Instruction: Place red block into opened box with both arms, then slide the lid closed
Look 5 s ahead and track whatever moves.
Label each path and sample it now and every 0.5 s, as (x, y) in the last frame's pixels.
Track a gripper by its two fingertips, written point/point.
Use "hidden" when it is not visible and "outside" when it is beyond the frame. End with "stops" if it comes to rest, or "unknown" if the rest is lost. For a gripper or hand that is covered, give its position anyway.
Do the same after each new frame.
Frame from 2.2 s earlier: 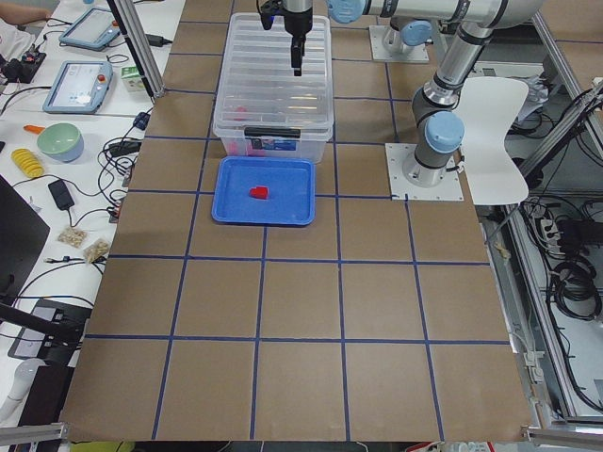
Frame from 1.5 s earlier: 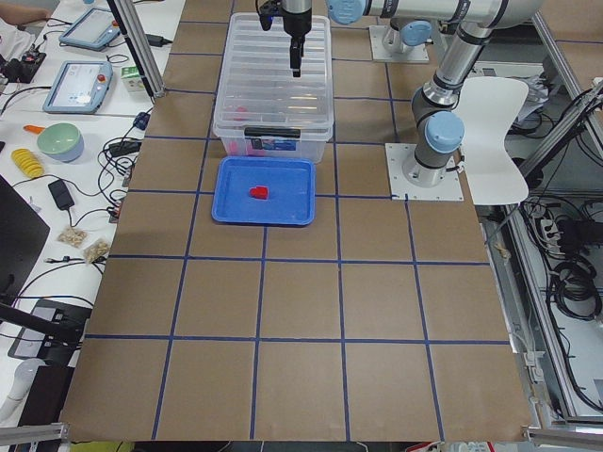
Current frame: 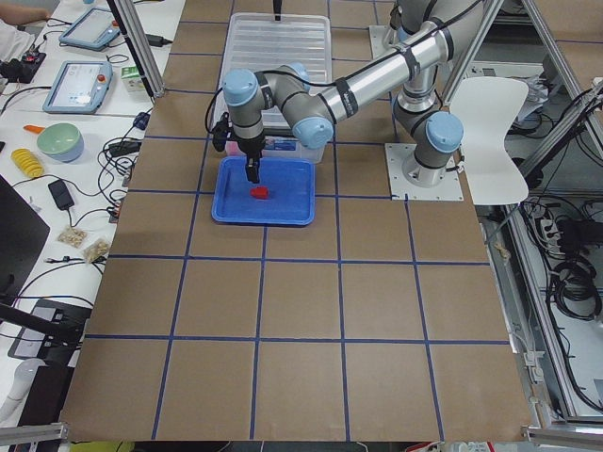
red block: (259, 192) (259, 192) (259, 192) (258, 190) (250, 182) (243, 175) (242, 149) (249, 111) (260, 104) (264, 116) (269, 127)
clear ribbed box lid: (276, 72) (277, 57) (279, 42) (280, 30) stops
left gripper: (254, 184)/(252, 178) (255, 192)/(253, 184) (256, 200)/(254, 191) (255, 204)/(253, 194) (248, 193)/(247, 184) (242, 183)/(240, 174) (241, 155)/(240, 147) (248, 116)/(247, 108) (260, 110)/(258, 102) (264, 120)/(263, 113) (269, 131)/(268, 123)

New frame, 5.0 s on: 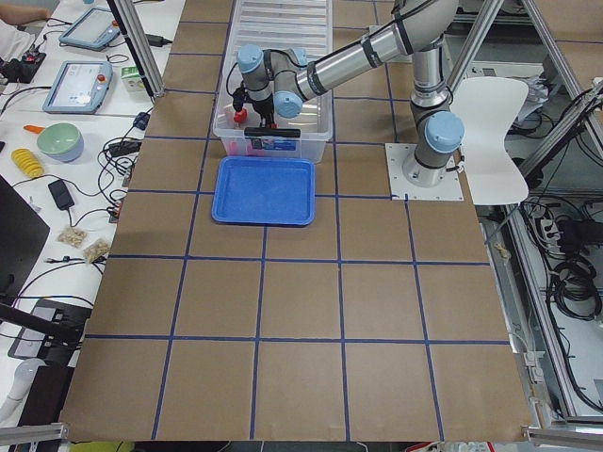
left gripper: (269, 131)/(268, 123) (269, 140)/(268, 132) (267, 137)/(265, 129) (265, 133)/(263, 125) (271, 116)/(269, 108) (281, 93)/(280, 85) (292, 79)/(290, 70) (298, 78)/(297, 69) stops

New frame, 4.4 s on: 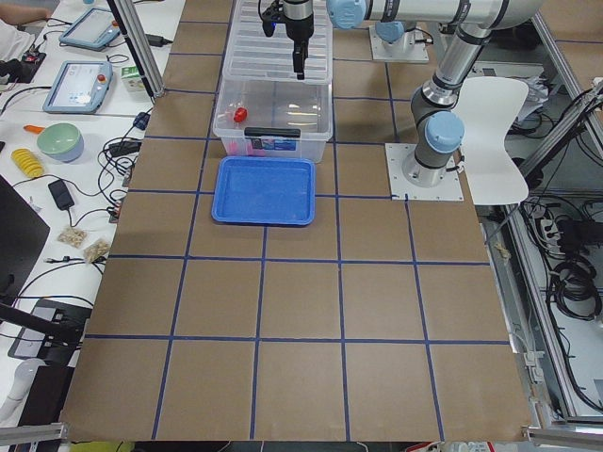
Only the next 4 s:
clear ribbed box lid: (280, 27) (279, 33) (279, 38) (278, 44) (277, 58) (277, 66) (276, 72) stops

